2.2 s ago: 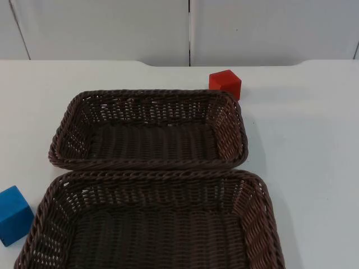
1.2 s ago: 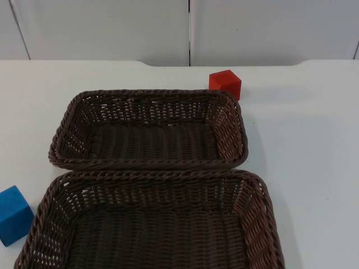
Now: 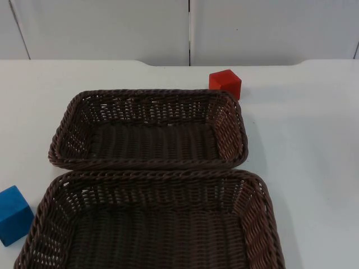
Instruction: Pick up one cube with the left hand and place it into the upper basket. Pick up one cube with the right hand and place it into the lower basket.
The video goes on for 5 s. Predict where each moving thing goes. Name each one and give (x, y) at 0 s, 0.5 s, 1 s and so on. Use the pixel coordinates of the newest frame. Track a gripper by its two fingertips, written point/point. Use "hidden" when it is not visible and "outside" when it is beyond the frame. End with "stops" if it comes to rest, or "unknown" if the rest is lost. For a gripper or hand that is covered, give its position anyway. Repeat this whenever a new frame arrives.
blue cube: (11, 216) (11, 216) (11, 216) (11, 216) (11, 216) (10, 216) (6, 204) (0, 139) hidden hidden hidden
left gripper: outside (13, 172)/(0, 184) (20, 170)/(0, 182) (31, 171)/(0, 183) (35, 191)/(0, 203) (34, 204)/(0, 217) (19, 193)/(0, 204) (2, 127)/(0, 136) outside outside outside

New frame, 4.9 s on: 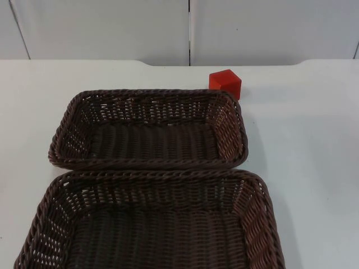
blue cube: hidden hidden (0, 80) (72, 81) (120, 92) (132, 112) (137, 125) (141, 127) stops
left gripper: outside outside (7, 64)/(0, 68) (97, 71)/(58, 72) (144, 85)/(106, 84) (154, 108)/(118, 104) (155, 118)/(115, 113) (158, 113)/(114, 109) (157, 84)/(113, 81) (139, 49)/(90, 48) (111, 20)/(56, 18)

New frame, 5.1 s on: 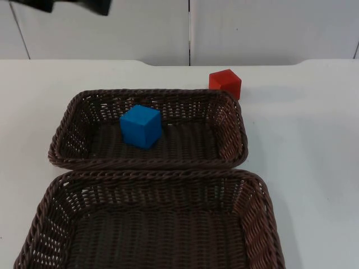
right gripper: outside outside outside outside outside outside (344, 10)/(358, 3) (246, 23)/(303, 15) (217, 62)/(266, 53) (205, 83)/(250, 78) (204, 90)/(246, 86)

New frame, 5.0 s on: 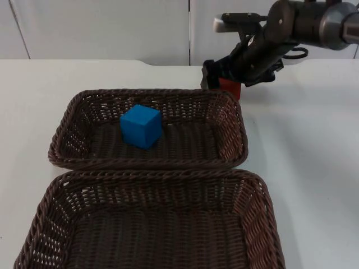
red cube: (225, 86) (233, 41) (244, 3) (257, 0) hidden hidden (344, 27) (321, 80) (256, 115) (205, 160) (176, 197)
right gripper: (204, 90)/(246, 86) (217, 41)/(250, 38) (227, 3)/(252, 0) outside outside outside (334, 25)/(356, 12) (307, 82)/(328, 62) (239, 126)/(260, 98) (190, 177)/(208, 147) (161, 216)/(178, 186)

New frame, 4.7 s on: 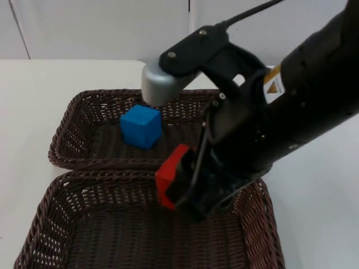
red cube: (185, 178) (169, 210) (161, 232) (162, 242) (167, 242) stops
right gripper: (171, 197)/(187, 167) (155, 229)/(172, 199) (147, 252)/(163, 221) (148, 261)/(164, 230) (148, 268)/(171, 225) (125, 185)/(149, 157) (139, 111)/(174, 89) (221, 84)/(251, 61) (321, 68)/(341, 43) outside outside

